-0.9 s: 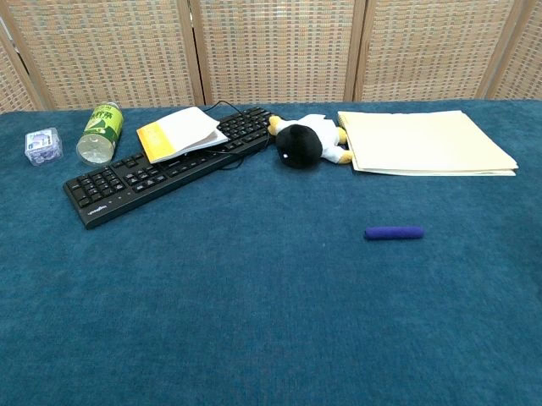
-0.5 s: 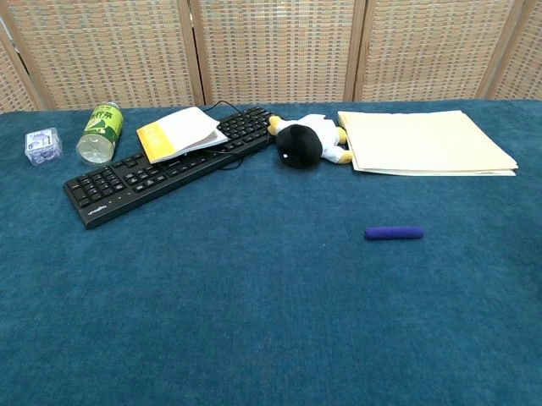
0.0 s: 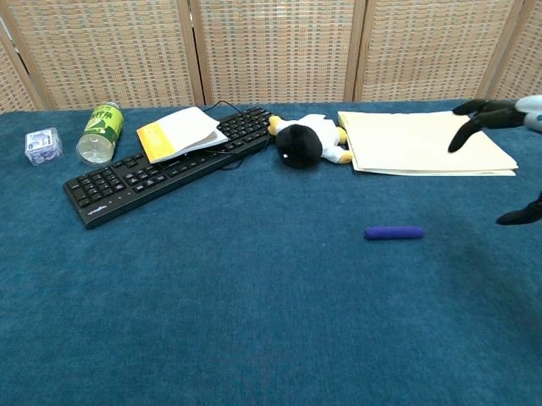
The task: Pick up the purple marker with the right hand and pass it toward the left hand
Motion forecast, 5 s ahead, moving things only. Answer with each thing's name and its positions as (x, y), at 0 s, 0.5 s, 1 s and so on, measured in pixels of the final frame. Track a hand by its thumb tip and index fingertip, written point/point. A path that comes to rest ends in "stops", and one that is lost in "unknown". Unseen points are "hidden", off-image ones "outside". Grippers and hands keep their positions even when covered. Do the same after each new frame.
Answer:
purple marker: (395, 233) (395, 233) (395, 233) (395, 233) (396, 233) (398, 230) (374, 213) (291, 144) (232, 125) (229, 143) (229, 146)
right robot hand: (498, 222)/(451, 151) (436, 228)/(409, 189) (409, 234)/(394, 214) (406, 238)/(395, 224) (406, 238)/(398, 227) (408, 233)/(401, 224) (384, 217)/(378, 207) (302, 150)/(298, 138) (243, 132)/(241, 122) (241, 148)/(240, 138) (240, 152)/(240, 141)
left robot hand: outside outside outside outside outside outside outside outside (61, 114)/(76, 15) (163, 148)/(199, 88) (206, 152)/(226, 113)

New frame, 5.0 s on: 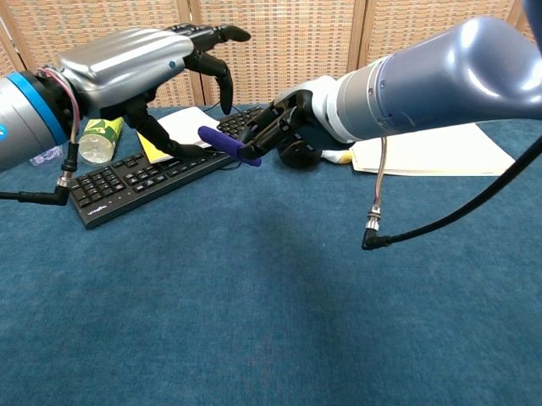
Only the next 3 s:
purple marker: (229, 146) (237, 147) (239, 144) (240, 142) (240, 142) (242, 141) (246, 139)
right robot hand: (240, 152)/(240, 141) (248, 155)/(246, 143) (250, 151)/(249, 140) (252, 149)/(251, 139) (254, 150)/(252, 140) (257, 150)/(256, 140) (263, 150)/(262, 140)
left robot hand: (206, 152)/(226, 113) (228, 152)/(243, 127) (234, 153)/(244, 134) (232, 148)/(240, 133) (232, 144)/(237, 132) (230, 140)/(233, 129) (226, 131)/(228, 124)

